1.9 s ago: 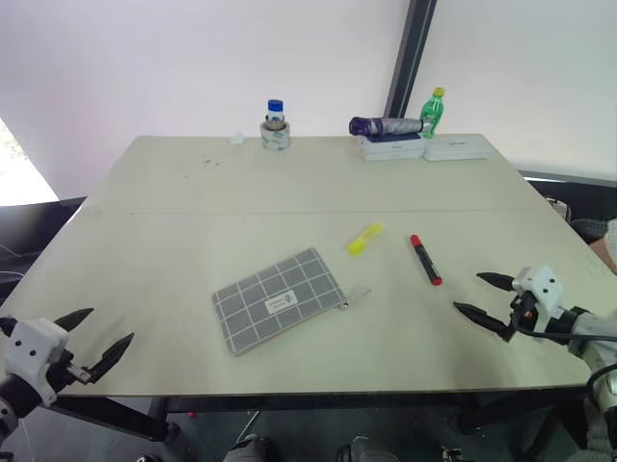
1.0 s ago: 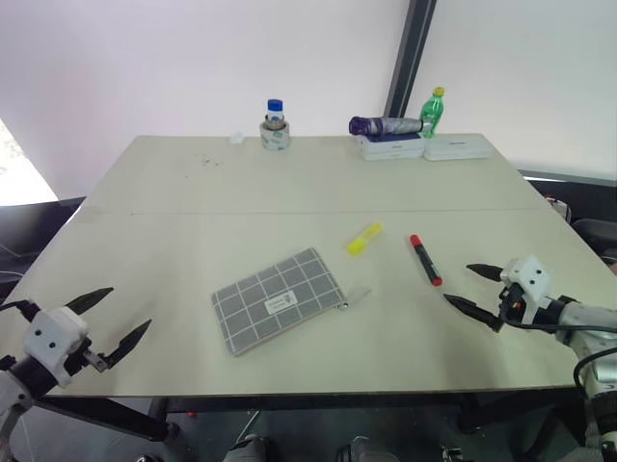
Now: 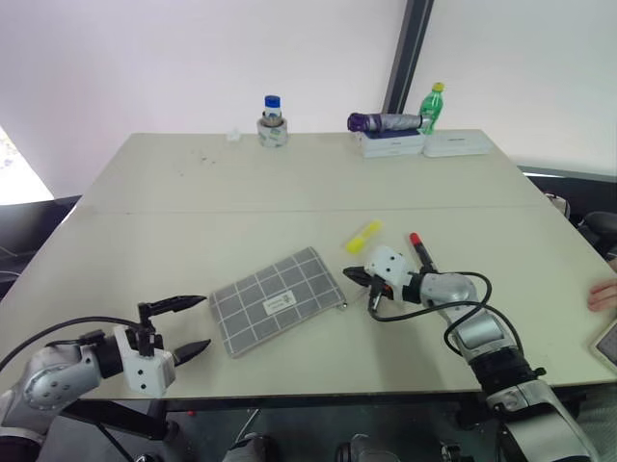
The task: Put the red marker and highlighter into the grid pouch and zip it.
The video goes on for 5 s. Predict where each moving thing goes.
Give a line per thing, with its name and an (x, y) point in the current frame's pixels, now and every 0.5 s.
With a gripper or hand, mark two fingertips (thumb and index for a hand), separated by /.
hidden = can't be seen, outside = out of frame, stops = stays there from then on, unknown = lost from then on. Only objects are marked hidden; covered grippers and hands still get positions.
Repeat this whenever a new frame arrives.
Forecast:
gray grid pouch: (278, 300) (276, 301) (270, 303) (269, 298) (264, 290) (260, 281) (266, 278) (279, 272) (294, 265) (299, 257) (290, 240)
left gripper: (207, 297)/(211, 340) (226, 302)/(227, 344) (239, 303)/(239, 338) (244, 317)/(242, 323) (242, 307)/(239, 313) (237, 296)/(236, 302) (243, 291)/(241, 297) (257, 280)/(255, 287) (272, 274)/(271, 280) (277, 265)/(277, 271) (267, 252)/(268, 258)
right gripper: (343, 269)/(342, 272) (335, 277)/(334, 280) (328, 280)/(327, 283) (332, 271)/(328, 277) (346, 243)/(331, 267) (335, 272)/(319, 298) (321, 286)/(315, 291) (287, 299)/(284, 304) (259, 297)/(258, 301) (257, 298)/(256, 302) (291, 251)/(287, 284)
human hand: (607, 280)/(590, 291) outside outside outside (594, 404)/(571, 419) (571, 407)/(557, 418) (569, 414)/(555, 423) (591, 422)/(567, 426) (587, 416)/(561, 419) (569, 412)/(556, 424) (574, 415)/(566, 429)

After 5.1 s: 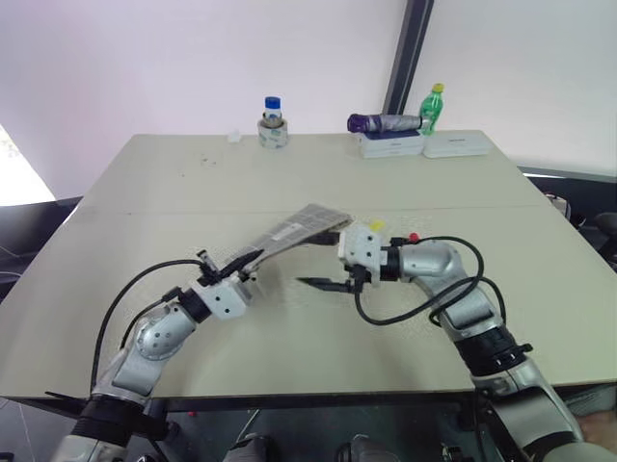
gray grid pouch: (287, 237) (287, 231) (265, 228) (256, 230) (259, 232) (261, 230) (261, 233) (264, 230) (272, 251) (271, 250) (274, 260)
yellow highlighter: (364, 239) (364, 239) (364, 239) (361, 237) (355, 236) (350, 227) (351, 202) (312, 238) (309, 249) (306, 254) (291, 262)
left gripper: (264, 249)/(265, 255) (254, 248)/(256, 254) (233, 244)/(236, 250) (226, 247)/(228, 253) (230, 250)/(233, 256) (232, 248)/(235, 254) (232, 251)/(234, 257) (233, 248)/(237, 254) (251, 269)/(252, 273) (251, 266)/(252, 271) (252, 262)/(254, 268)
right gripper: (300, 239)/(295, 279) (305, 244)/(304, 246) (338, 216)/(328, 230) (354, 223)/(343, 239) (351, 236)/(343, 244) (352, 234)/(345, 240) (359, 206)/(349, 216) (325, 236)/(318, 252) (319, 244)/(316, 260) (311, 244)/(310, 263) (288, 249)/(289, 269)
human hand: (577, 416)/(569, 429) (565, 413)/(558, 426) (571, 420)/(565, 432) (563, 412)/(557, 424) (556, 405)/(549, 417) (555, 404)/(547, 416) (569, 411)/(561, 423) outside outside outside outside

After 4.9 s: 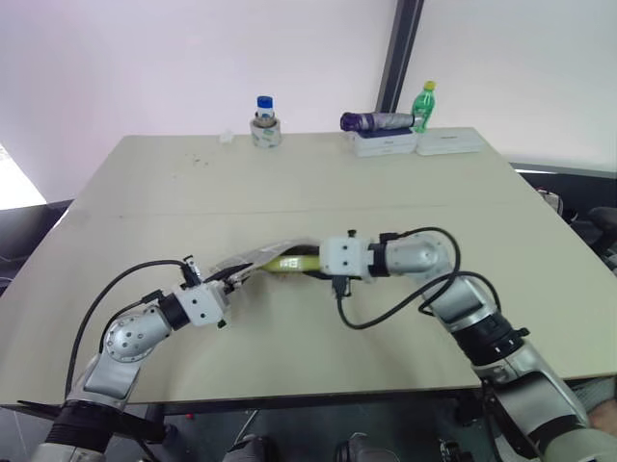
gray grid pouch: (272, 260) (283, 262) (283, 253) (279, 237) (282, 238) (283, 240) (286, 238) (298, 249) (305, 254) (306, 250) (307, 248)
yellow highlighter: (292, 263) (286, 261) (302, 250) (302, 231) (305, 234) (308, 237) (308, 236) hidden hidden hidden (334, 250)
red and black marker: hidden (420, 257) (420, 257) (425, 259) (426, 260) (417, 249) (354, 234) (337, 248) hidden hidden (315, 245)
left gripper: (254, 263)/(255, 269) (245, 261)/(251, 268) (242, 256)/(248, 262) (238, 242)/(244, 246) (241, 241)/(247, 245) (243, 242)/(249, 245) (245, 239)/(251, 243) (255, 250)/(260, 257) (269, 255)/(275, 262) (268, 252)/(274, 258) (274, 253)/(278, 258)
right gripper: (289, 249)/(290, 269) (285, 250)/(285, 269) (313, 225)/(312, 269) (383, 214)/(370, 253) (420, 244)/(402, 261) (421, 249)/(411, 258) (361, 230)/(359, 243) (339, 243)/(339, 251) (286, 251)/(286, 258) (313, 228)/(309, 255) (333, 266)/(326, 298)

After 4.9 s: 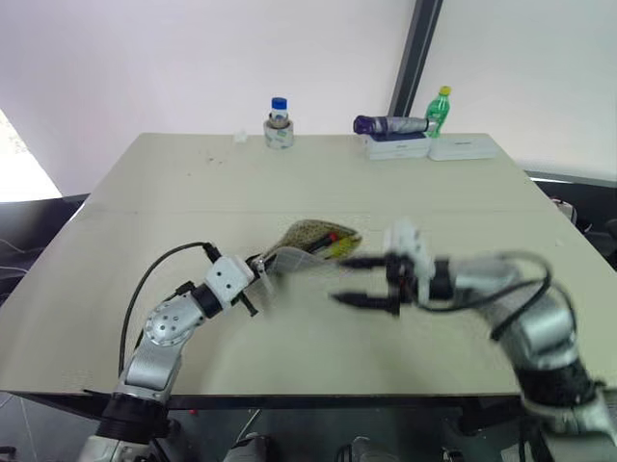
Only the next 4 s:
gray grid pouch: (308, 246) (305, 256) (306, 265) (308, 262) (307, 259) (303, 269) (291, 278) (278, 277) (274, 274)
left gripper: (271, 250)/(276, 255) (285, 265)/(286, 271) (295, 279)/(293, 285) (297, 273)/(296, 278) (295, 271)/(294, 277) (292, 280)/(290, 286) (275, 291)/(272, 296) (244, 292)/(246, 302) (179, 273)/(202, 299)
right gripper: (335, 263)/(330, 296) (324, 280)/(313, 305) (309, 292)/(294, 311) (290, 292)/(276, 312) (283, 292)/(277, 302) (297, 296)/(295, 302) (330, 287)/(328, 292) (360, 270)/(357, 276) (387, 263)/(377, 287)

